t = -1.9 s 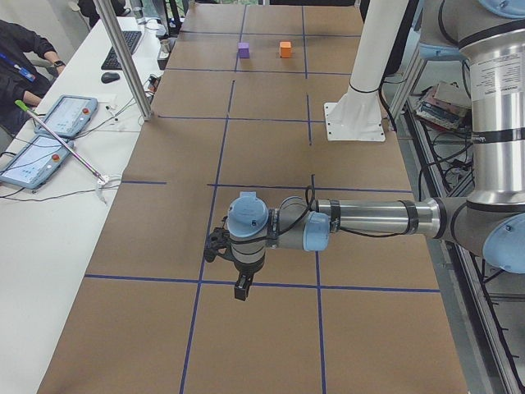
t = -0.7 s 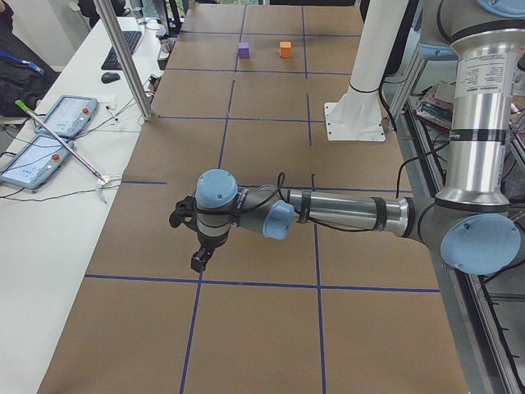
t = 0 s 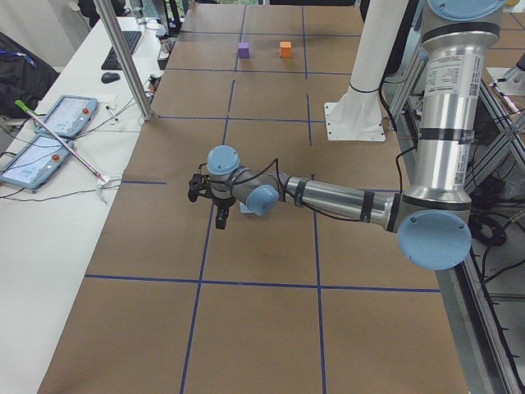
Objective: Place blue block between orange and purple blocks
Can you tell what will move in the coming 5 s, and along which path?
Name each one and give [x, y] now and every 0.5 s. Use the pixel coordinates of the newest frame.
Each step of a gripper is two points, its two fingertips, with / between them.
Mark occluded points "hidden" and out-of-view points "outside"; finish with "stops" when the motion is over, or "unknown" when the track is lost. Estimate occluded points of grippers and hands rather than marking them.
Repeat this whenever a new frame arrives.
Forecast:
light blue block: [249, 202] [249, 202] [249, 202] [248, 200] [245, 180] [247, 156] [255, 126] [259, 116] stops
robot's left gripper: [221, 229]/[227, 206] [237, 210]/[238, 190] [243, 207]/[245, 188] [248, 210]/[250, 195] [248, 205]/[249, 194] [247, 156]/[249, 146] [256, 128]/[257, 120] [261, 121]/[262, 113] [261, 123]/[261, 111] [253, 117]/[254, 104] [231, 150]/[237, 135]

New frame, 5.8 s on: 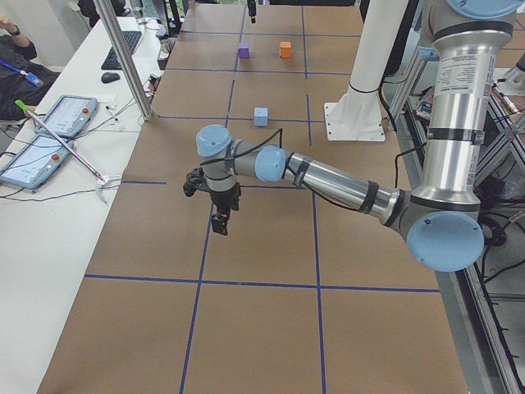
light blue block: [261, 117] [261, 117] [261, 117] [261, 117] [261, 117] [261, 117] [261, 117] [261, 117] [257, 98] [253, 76] [252, 62]
robot's left gripper: [224, 233]/[235, 211] [241, 262]/[250, 235] [247, 263]/[255, 235] stops
robot's right gripper: [257, 26]/[254, 20] [257, 58]/[256, 50] [260, 87]/[262, 77] [256, 107]/[259, 95] [257, 115]/[259, 103] [262, 121]/[264, 108] [264, 123]/[265, 110] [262, 126]/[262, 116] [260, 118]/[260, 110] [254, 89]/[254, 82] [254, 60]/[254, 54]

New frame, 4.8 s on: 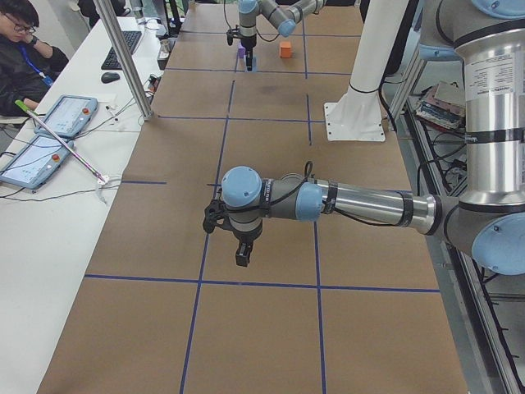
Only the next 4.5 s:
light blue block: [250, 64] [254, 59] [258, 54] [261, 50] stops
robot's right gripper: [253, 73]/[253, 66] [258, 53]/[258, 47] [264, 52]/[264, 46] [262, 56]/[262, 51] [264, 57]/[265, 52] [266, 58]/[266, 53] [266, 53]/[266, 46] [266, 23]/[264, 15] [280, 6]/outside [281, 6]/[279, 0]

